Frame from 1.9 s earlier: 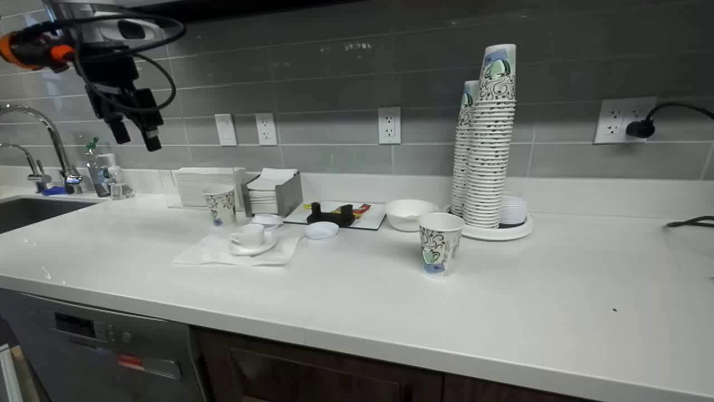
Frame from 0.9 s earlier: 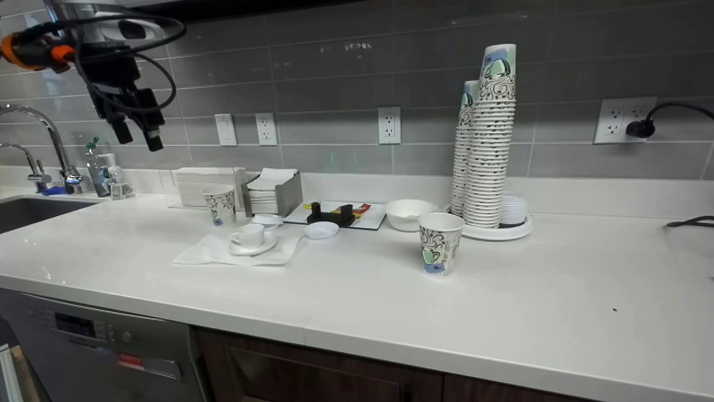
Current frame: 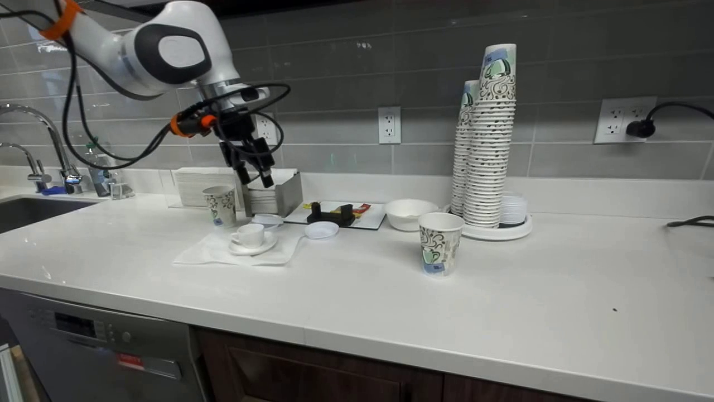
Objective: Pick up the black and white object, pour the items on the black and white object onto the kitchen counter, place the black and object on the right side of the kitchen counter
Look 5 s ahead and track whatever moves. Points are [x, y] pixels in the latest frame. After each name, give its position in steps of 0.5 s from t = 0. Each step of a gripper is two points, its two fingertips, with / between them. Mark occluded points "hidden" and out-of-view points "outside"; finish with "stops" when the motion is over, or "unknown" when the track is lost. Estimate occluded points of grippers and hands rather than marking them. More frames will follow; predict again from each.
gripper: [268, 186]/[247, 184] [312, 190]/[291, 188] [316, 190]/[295, 188] [323, 196]/[303, 194] [333, 207]/[316, 203] [344, 209]/[329, 203] [351, 213]/[338, 206] [355, 216]/[344, 209] stops

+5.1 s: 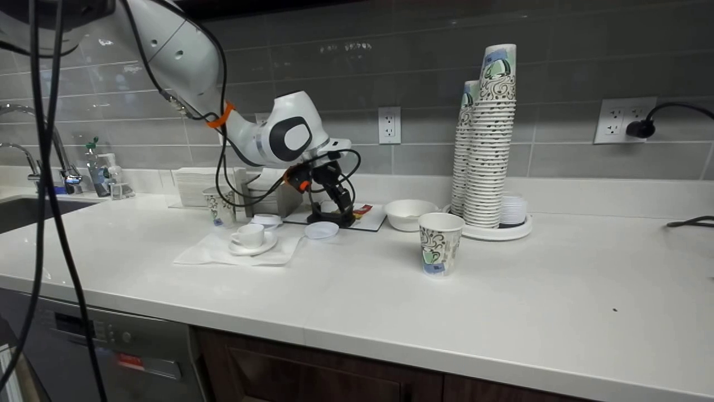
white board with black handle: [337, 216] [337, 215] [335, 210] [335, 200] [336, 187] [336, 176] [334, 176] [333, 177] [339, 178] [342, 185] [345, 192]
yellow packet: [331, 210] [331, 208] [331, 204] [329, 195] [327, 184] [322, 178] [306, 198] [294, 213] stops
red packet: [361, 210] [361, 209] [359, 204] [358, 194] [359, 181] [353, 175] [322, 194] [296, 209] stops
gripper: [349, 215]/[345, 212] [350, 214]/[346, 211] [348, 210]/[344, 207] [345, 199]/[340, 196] [342, 180]/[337, 178] [346, 168]/[342, 168] [340, 159]/[337, 161] [332, 158]/[330, 161] [332, 164]/[332, 165] [314, 173]/[319, 172] [303, 183]/[313, 181]

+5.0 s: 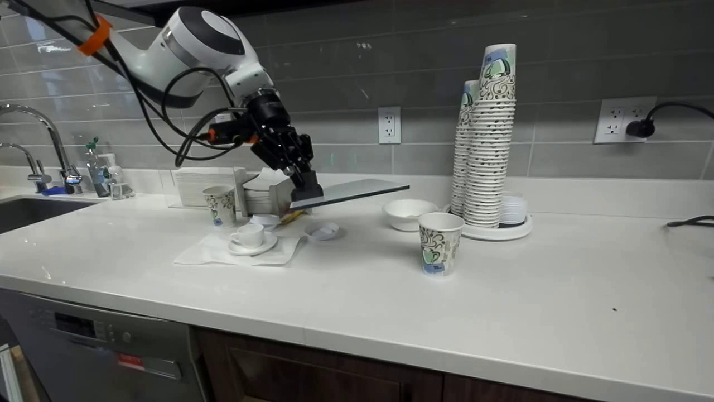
white board with black handle: [345, 192] [343, 207] [339, 242] [342, 259] [351, 264] [361, 271] [375, 275] [390, 279] [403, 280] [408, 279] [408, 279]
patterned paper cup: [440, 243] [440, 243] [440, 243] [440, 243] [440, 243] [441, 244] [451, 244] [461, 244] [471, 245] [477, 245] [477, 245]
gripper: [303, 183]/[313, 181] [303, 199]/[316, 194] [293, 233]/[307, 229] [297, 249]/[311, 245] [310, 256]/[323, 252] [319, 265]/[331, 260] [326, 273]/[339, 268] [340, 277]/[352, 272] [362, 278]/[374, 271] [360, 248]/[381, 230] [322, 202]/[336, 185]

